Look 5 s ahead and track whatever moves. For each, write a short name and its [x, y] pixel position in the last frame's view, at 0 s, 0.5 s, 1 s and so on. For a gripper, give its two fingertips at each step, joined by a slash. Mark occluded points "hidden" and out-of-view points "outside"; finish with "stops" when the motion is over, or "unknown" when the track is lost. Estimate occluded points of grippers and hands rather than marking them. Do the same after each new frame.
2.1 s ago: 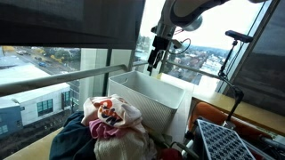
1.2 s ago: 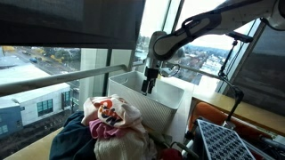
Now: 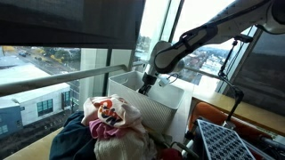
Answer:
cream towel: hidden [138, 74] [127, 59] [114, 85] [114, 129] hidden hidden hidden hidden hidden hidden
gripper: [141, 101]/[140, 101] [141, 68]/[140, 68] [132, 46]/[131, 46] [121, 70]/[120, 72] [119, 114]/[119, 119] [116, 121]/[114, 128] [135, 71]/[129, 76] [158, 68]/[153, 71] [159, 80]/[154, 83] [157, 90]/[153, 94] [155, 96]/[151, 101]

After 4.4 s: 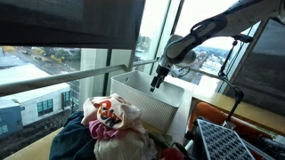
white plastic basket: [147, 100] [148, 99] [148, 99] [149, 98] [149, 98] [147, 100] [146, 106] stops
small white cloth: hidden hidden hidden hidden hidden [150, 96] [145, 98] [144, 101] [147, 109] [151, 121] [155, 133]
red and green plush toy: [165, 148] [165, 148] [165, 148] [165, 148] [165, 148] [165, 148] [162, 153] stops
gripper: [157, 88]/[152, 92] [156, 95]/[152, 100] [155, 99]/[152, 105] [155, 105]/[153, 109] [153, 107]/[153, 107] [150, 101]/[150, 102] [146, 102]/[146, 102] [147, 104]/[147, 105] [154, 111]/[155, 117] [157, 105]/[157, 118] [155, 100]/[155, 114]

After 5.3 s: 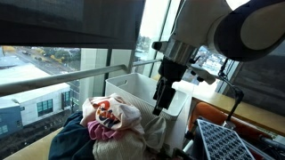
white plastic basket: [146, 106] [146, 106] [146, 106] [146, 106] hidden hidden hidden hidden hidden hidden [163, 106]
small white cloth: [155, 133] [155, 133] [155, 133] [155, 133] hidden hidden hidden hidden hidden hidden [167, 130]
pale pink printed shirt: [111, 113] [111, 113] [111, 113] [109, 119] [100, 133] hidden hidden hidden hidden hidden [97, 136]
bright pink garment: [105, 130] [105, 130] [105, 130] [100, 134] hidden hidden hidden hidden hidden hidden hidden
cream knitted cloth: [120, 147] [120, 147] [120, 147] [118, 149] hidden hidden hidden hidden hidden hidden [142, 147]
red and green plush toy: [162, 153] [162, 153] [162, 153] [162, 153] [162, 153] hidden hidden hidden hidden hidden [175, 154]
gripper: [155, 100]/[155, 114] [152, 98]/[151, 111] [129, 99]/[127, 117] [111, 124]/[108, 146] outside outside outside outside [66, 144]/[64, 147] [89, 45]/[87, 46] outside

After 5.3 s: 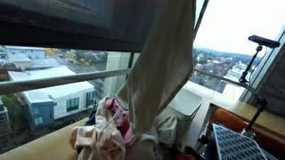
cream towel: [159, 67] [169, 76] [167, 97] [162, 106] [159, 112] [158, 114] [157, 116] [154, 121] [152, 125] [148, 128] [146, 121]
small white cloth: [167, 130] [167, 130] [167, 130] [167, 131] [167, 132] [167, 132] [166, 133] [165, 134] [164, 136] [161, 139] [159, 140]
pale pink printed shirt: [98, 135] [98, 135] [98, 135] [98, 135] [98, 135] [98, 135] [97, 135] [94, 136] [91, 137] [85, 139] [75, 141]
bright pink garment: [120, 119] [126, 120] [126, 120] [126, 120] [126, 120] [126, 120] [125, 120] [120, 120] [116, 120] [110, 121] [103, 119]
cream knitted cloth: [142, 147] [142, 147] [142, 147] [142, 147] [142, 147] [142, 147] [142, 147] [141, 148] [139, 149] [137, 150] [130, 148]
dark teal garment: [105, 130] [105, 130] [105, 130] [105, 130] [105, 130] [105, 130] [104, 130] [102, 130] [100, 131] [95, 132] [94, 133]
gripper: outside [179, 0]/[178, 0] [174, 51]/[173, 51] [169, 84]/[168, 86] [165, 102]/[163, 114] [147, 110]/[147, 135] [125, 111]/[121, 134] [117, 138]/outside [110, 150]/outside [103, 158]/outside [95, 158]/[94, 158]

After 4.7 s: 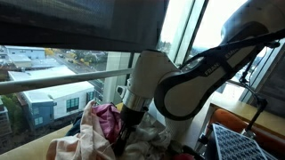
cream towel: [147, 129] [146, 117] [145, 101] [161, 79] [180, 77] [189, 88] [190, 98] [187, 105] [186, 106] stops
pale pink printed shirt: [83, 140] [71, 142] [68, 145] stops
bright pink garment: [107, 122] [101, 115] [112, 78] [135, 45] [160, 45] [174, 63] [175, 82] [170, 99] [171, 100] [173, 101] [174, 102]
cream knitted cloth: [136, 150] [128, 145] [130, 114] [147, 83] [170, 78] [183, 90] [185, 100] [184, 106] [183, 107] stops
dark teal garment: [94, 132] [95, 133] [100, 133] [103, 131] stops
gripper: outside [93, 148]/[93, 149] [99, 102]/[99, 103] [125, 55]/[125, 56] [155, 51]/[155, 52] [167, 73]/[166, 74] [169, 84]/[169, 85] [166, 89]/[163, 94] [158, 86]/[155, 99] [131, 103]/[124, 132] [107, 110]/[98, 135]

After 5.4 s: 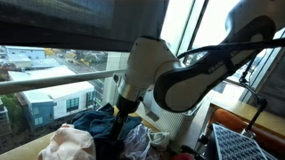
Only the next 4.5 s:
small white cloth: [159, 140] [159, 142] hidden hidden hidden [144, 152] stops
pale pink printed shirt: [67, 146] [72, 146] [58, 150] [43, 154] [33, 157] [30, 158] [36, 157] stops
dark teal garment: [104, 131] [101, 132] [90, 137] [78, 142] [76, 135] [85, 116] [104, 93] [139, 76] [154, 80] [163, 84]
lavender patterned garment: [138, 144] [138, 147] [131, 150] [124, 152] [122, 141] [127, 116] [144, 82] [171, 54] [184, 62] [192, 67]
gripper: [100, 131]/[92, 155] [101, 155]/outside outside outside outside [81, 108]/[78, 112] [104, 61]/[102, 63] [140, 32]/[139, 33] [161, 42]/[160, 43] [166, 53]/[165, 53]

